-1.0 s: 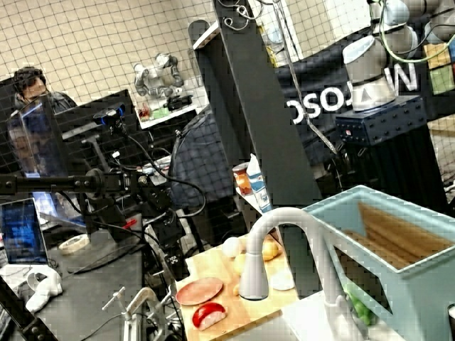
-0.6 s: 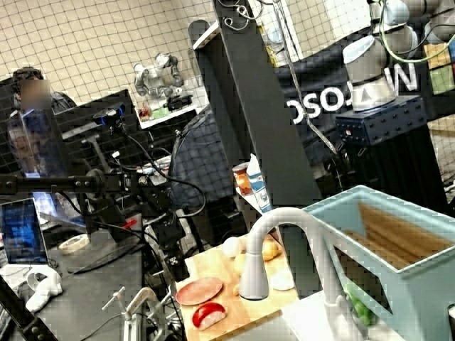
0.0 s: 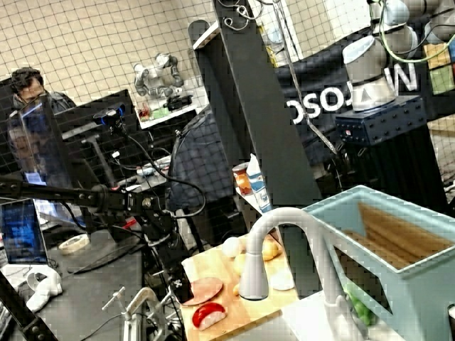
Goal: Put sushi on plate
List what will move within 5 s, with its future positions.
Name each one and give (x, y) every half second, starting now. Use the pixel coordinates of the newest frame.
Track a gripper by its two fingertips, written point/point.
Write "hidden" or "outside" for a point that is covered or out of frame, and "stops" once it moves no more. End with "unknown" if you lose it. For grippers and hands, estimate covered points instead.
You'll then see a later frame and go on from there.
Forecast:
red and white toy sushi: (209, 315) (209, 315) (209, 315) (209, 315) (211, 315) (211, 313) (209, 298) (213, 268) (206, 267) (197, 278) (191, 291)
black robot gripper: (187, 300)/(181, 279) (191, 311)/(185, 289) (189, 315)/(183, 293) (191, 318)/(185, 295) (203, 323)/(197, 300) (205, 325)/(199, 305) (203, 311)/(199, 298) (207, 277)/(203, 268) (200, 275)/(197, 266) (191, 283)/(188, 272) (184, 281)/(181, 263)

